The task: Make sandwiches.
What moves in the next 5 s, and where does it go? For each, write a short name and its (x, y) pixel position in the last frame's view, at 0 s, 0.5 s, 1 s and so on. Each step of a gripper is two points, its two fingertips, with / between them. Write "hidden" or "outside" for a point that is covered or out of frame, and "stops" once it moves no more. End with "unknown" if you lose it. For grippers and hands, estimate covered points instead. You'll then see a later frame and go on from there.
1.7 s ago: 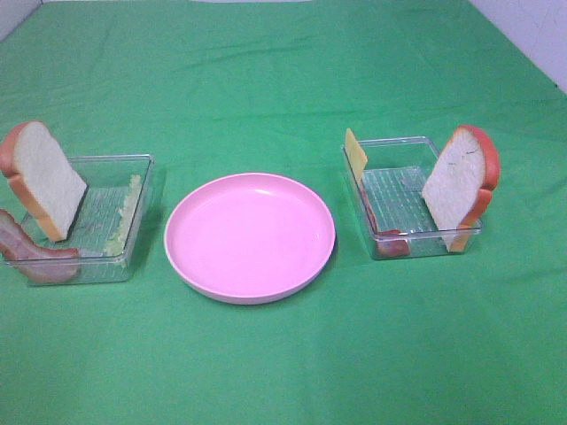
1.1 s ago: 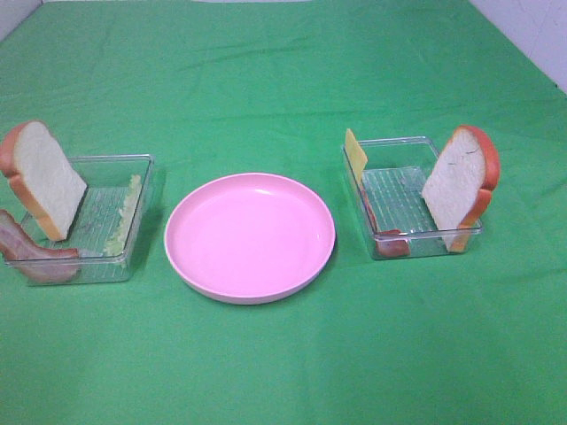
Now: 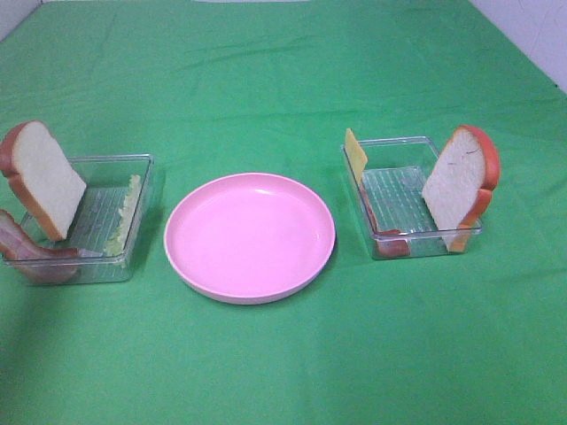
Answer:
white bread slice: (43, 181) (43, 181) (43, 181) (46, 181) (50, 182) (51, 182) (39, 132) (83, 56) (171, 98) (255, 162) (281, 195)
left gripper: outside outside (83, 176)/(2, 151) (73, 174)/(11, 153) (57, 169)/(28, 158) (53, 168)/(32, 159) (39, 117)/(18, 109) (73, 27)/(52, 20) (163, 74)/(141, 68) (252, 147)/(228, 142) (278, 184)/(254, 180)

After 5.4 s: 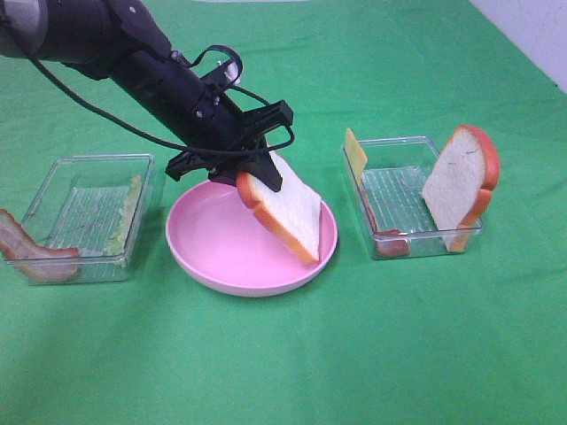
white bread slice: (280, 204) (265, 204) (270, 204) (271, 205) (264, 215) (244, 227) (237, 234) stops
left gripper: (277, 190)/(253, 186) (264, 190)/(241, 185) (269, 189)/(246, 184) (271, 190)/(246, 186) (274, 197)/(233, 196) (254, 183)/(180, 181) (210, 162)/(137, 148) (166, 150)/(87, 126) (161, 189)/(85, 169) (156, 211)/(94, 196) (149, 219)/(110, 210)

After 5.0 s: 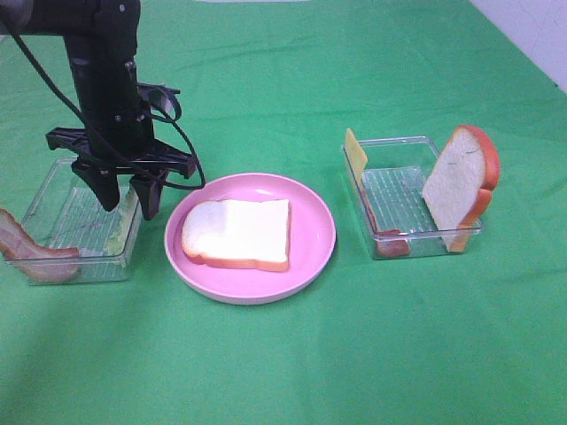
pale green lettuce leaf: (125, 217) (124, 218) (157, 179) (193, 138) (289, 190) (287, 219) (244, 222) stops
left gripper: (149, 219)/(110, 210) (136, 216)/(125, 211) (159, 175)/(150, 171) (183, 131)/(175, 127) (282, 185)/(274, 182) (276, 216)/(268, 212) (222, 215)/(215, 211) (239, 213)/(192, 198) (211, 177)/(129, 154) (125, 172)/(54, 150) (39, 213)/(0, 191)

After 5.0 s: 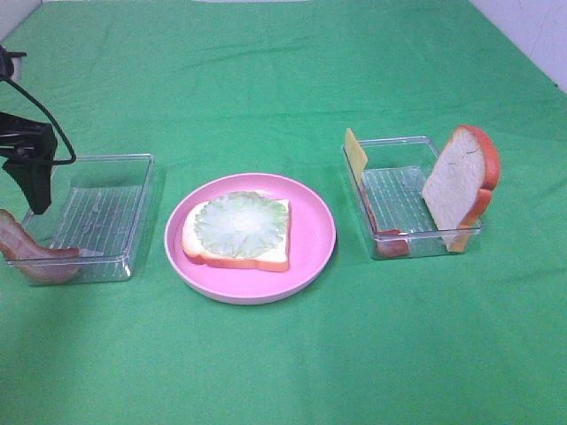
bacon strip: (33, 253) (33, 253) (33, 253) (33, 253) (33, 253) (33, 241) (71, 178) (205, 131) (278, 173) (269, 211) (235, 215)
left gripper: (39, 213)/(0, 191) (54, 244)/(0, 226) (46, 244)/(0, 228) (34, 243)/(0, 231) (22, 242)/(0, 233) (10, 228)/(3, 223) (62, 168)/(54, 163) (196, 123)/(188, 117) (267, 161)/(259, 156) (250, 195)/(242, 189) (219, 197)/(197, 187)

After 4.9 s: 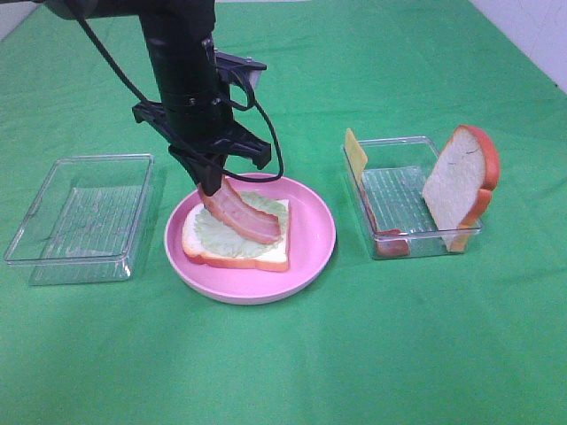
bacon strip: (237, 214) (228, 218) stops
left gripper: (213, 194)/(205, 189) (237, 205)/(175, 180) (178, 131)/(99, 110) (62, 87)/(24, 67) outside outside outside outside outside outside outside

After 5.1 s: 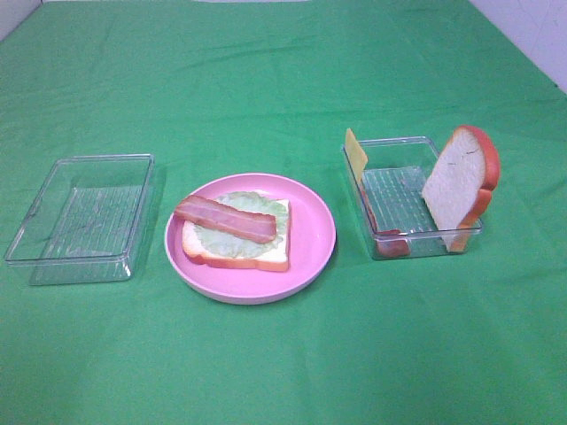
bacon strip: (382, 229) (382, 229) (382, 229) (382, 229) (382, 229) (382, 229) (382, 229) (383, 229) (384, 229) (380, 219) (300, 167)
right gripper: outside (510, 94)/(565, 101) (425, 128)/(498, 136) (339, 165)/(428, 173) (322, 199)/(400, 201) (323, 217)/(396, 216) (335, 218)/(386, 216) (350, 218)/(380, 217) (367, 219)/(375, 217) (365, 209)/(374, 207) (310, 149)/(319, 148)

